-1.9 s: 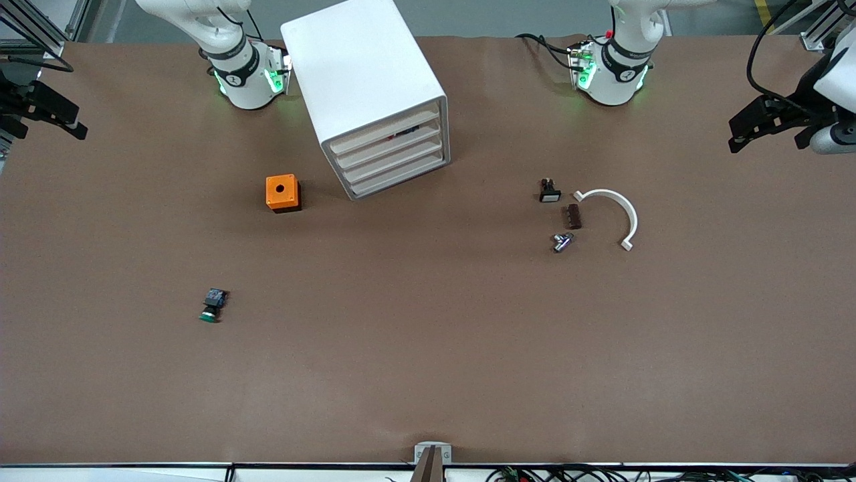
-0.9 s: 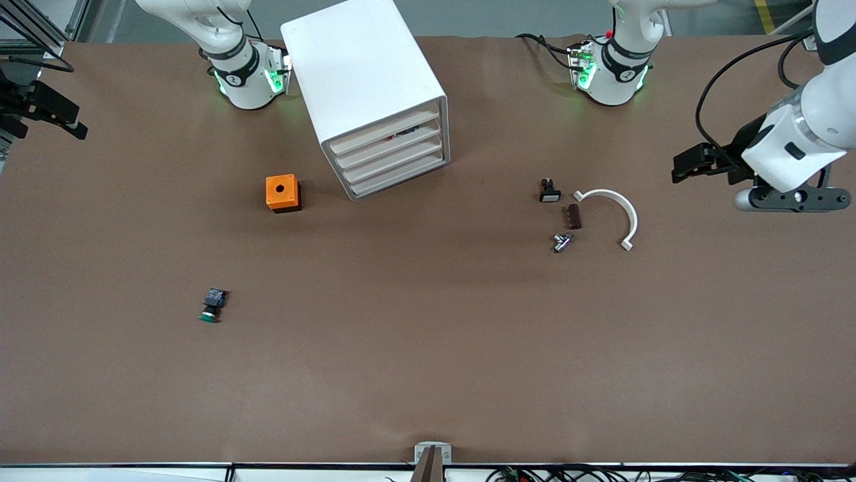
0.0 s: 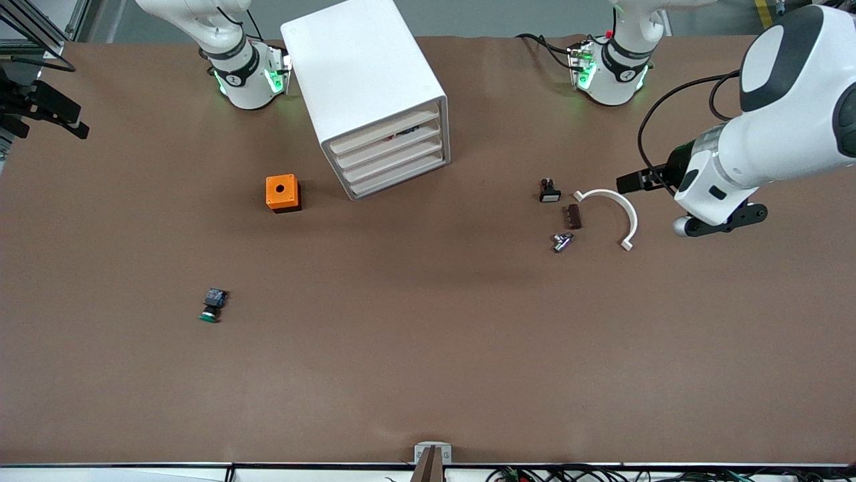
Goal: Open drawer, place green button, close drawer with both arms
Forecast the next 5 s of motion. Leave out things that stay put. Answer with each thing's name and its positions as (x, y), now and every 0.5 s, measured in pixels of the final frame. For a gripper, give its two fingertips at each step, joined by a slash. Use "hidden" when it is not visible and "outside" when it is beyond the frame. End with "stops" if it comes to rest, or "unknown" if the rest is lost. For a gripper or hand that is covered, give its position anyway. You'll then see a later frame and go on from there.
robot's left gripper: (620, 188)/(665, 178) (600, 184)/(644, 168) (577, 180)/(619, 158) (578, 177)/(618, 149) (565, 182)/(592, 143) (542, 176)/(562, 133) (537, 149)/(555, 106) (531, 133)/(551, 90) (512, 136)/(531, 98) (482, 158)/(489, 121) (459, 174)/(453, 140)
robot's right gripper: (29, 133)/(85, 134) (28, 133)/(84, 134) (21, 133)/(78, 134) (62, 173)/(114, 173) (63, 192)/(114, 191) (56, 198)/(104, 200) (59, 199)/(107, 204) (110, 226)/(154, 236) (117, 236)/(158, 245) (125, 243)/(165, 251) (141, 254)/(179, 262)

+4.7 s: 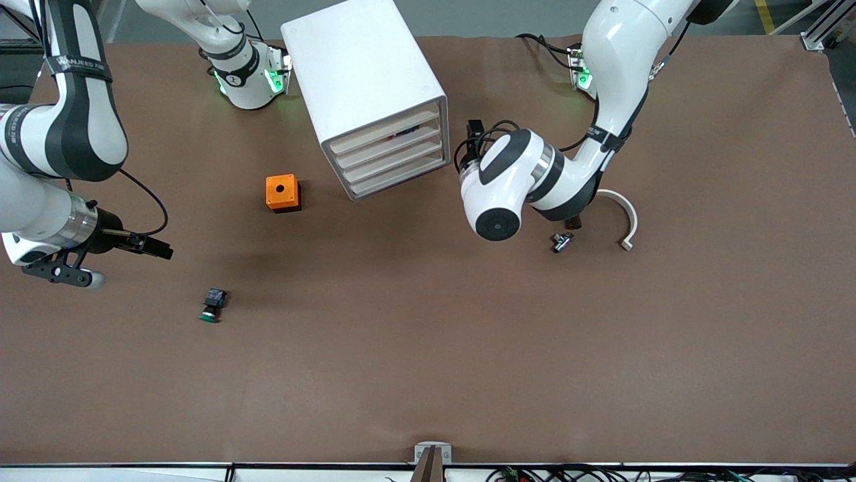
white drawer: (380, 131) (380, 131) (380, 131) (380, 131) (380, 131) (380, 131) (380, 131) (385, 144) (396, 169) (401, 179) (401, 179)
robot's left gripper: (470, 163)/(472, 127) (449, 179)/(439, 147) (423, 179)/(412, 150) (408, 177)/(397, 153) (402, 166)/(394, 150) (399, 169)/(393, 157) (394, 164)/(393, 161) (399, 176)/(397, 173) (413, 204)/(411, 201) (418, 220)/(414, 212) (430, 247)/(417, 219)
robot's right gripper: (129, 245)/(168, 254) (153, 258)/(189, 266) (173, 278)/(207, 285) (188, 291)/(222, 296) (194, 293)/(228, 296) (196, 293)/(230, 296) (197, 293)/(230, 297) (199, 294)/(232, 299) (198, 295)/(231, 300) (208, 297)/(224, 300) (208, 297)/(223, 300)

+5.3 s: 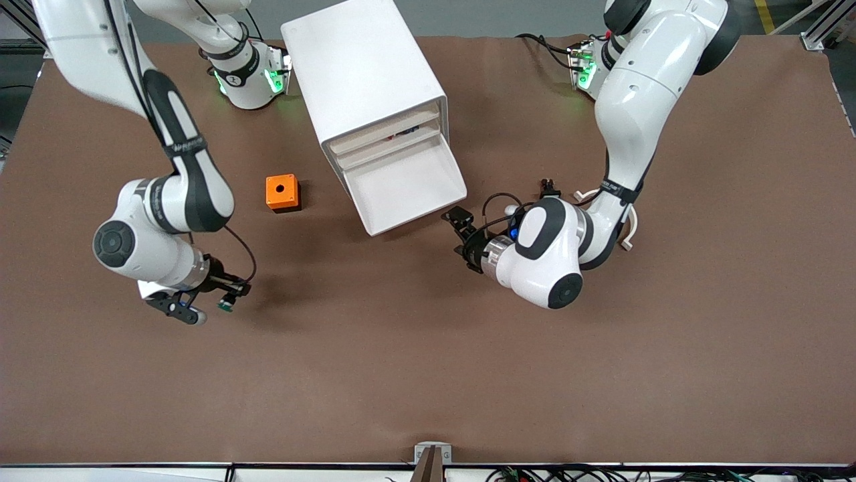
green push button: (230, 297) (313, 248) (383, 206) (409, 193) (418, 192) (421, 191) (421, 190) hidden (421, 190) (419, 183) hidden
white drawer: (401, 179) (401, 179) (401, 179) (401, 179) (401, 179) (401, 179) (401, 179) (401, 179) (401, 179) (399, 173) (390, 155)
robot's left gripper: (457, 247)/(444, 216) (495, 273)/(490, 237) (532, 293)/(533, 254) (540, 262)/(556, 219) (513, 235)/(555, 216) (492, 233)/(532, 231) (469, 234)/(507, 238) (460, 238)/(495, 243) (442, 227)/(475, 235) (442, 210)/(475, 215) (428, 190)/(461, 195)
robot's right gripper: (234, 282)/(247, 289) (323, 233)/(335, 244) (398, 189)/(408, 201) (412, 183)/(420, 196) (426, 183)/(433, 196) (427, 182)/(434, 195) (421, 178)/(438, 202) (380, 194)/(415, 211) (264, 229)/(308, 234) (127, 232)/(174, 230) (57, 204)/(108, 206)

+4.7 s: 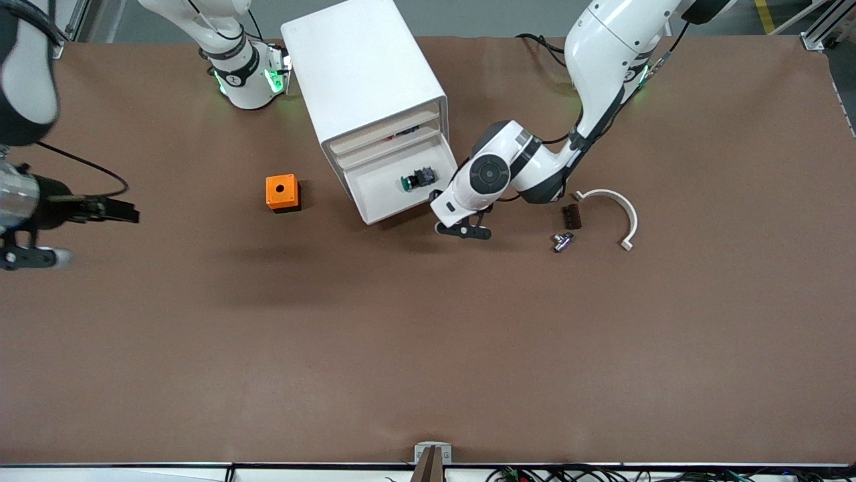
white drawer: (397, 169) (386, 146) (380, 132) stops
robot's left gripper: (438, 203)/(471, 208) (422, 181)/(454, 186) (412, 168)/(445, 172) (410, 181)/(444, 182) (459, 215)/(497, 211) (537, 222)/(579, 218) (580, 212)/(628, 207) (623, 205)/(677, 196) (658, 192)/(717, 186) (714, 139)/(777, 133) (726, 126)/(785, 119)
robot's right gripper: (84, 216)/(134, 216) (56, 206)/(107, 208) (53, 210)/(105, 209) (30, 208)/(84, 207) (20, 181)/(75, 181) (12, 167)/(68, 166) (11, 157)/(69, 156) (25, 145)/(81, 145) stops

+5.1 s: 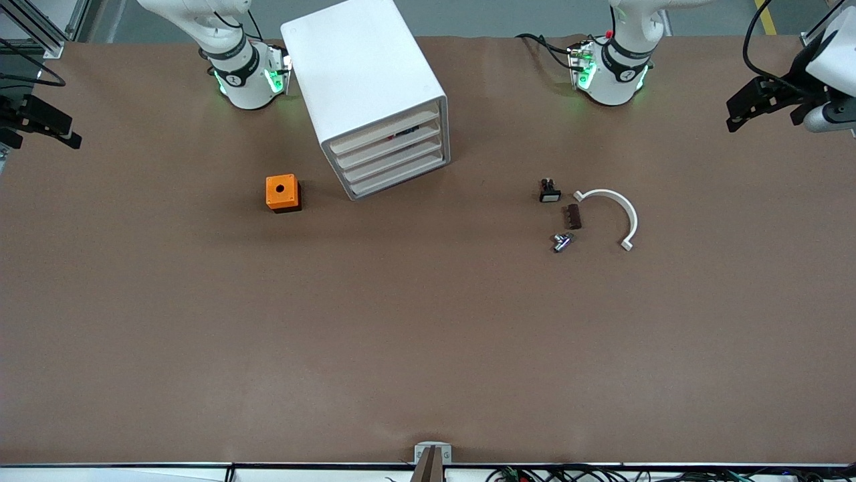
robot's left gripper: (730, 128)/(789, 121) (743, 135)/(804, 128) (742, 144)/(803, 138) (752, 147)/(811, 140) (751, 147)/(809, 140) (744, 144)/(803, 138) (737, 143)/(796, 137) (734, 144)/(792, 138) stops
robot's right gripper: (23, 144)/(77, 144) (25, 144)/(80, 144) (32, 146)/(87, 144) (42, 145)/(98, 142) (41, 145)/(97, 142) (41, 145)/(97, 142) (41, 145)/(96, 142) (41, 145)/(97, 142) (42, 145)/(98, 142) (36, 149)/(93, 146) (32, 149)/(88, 149)

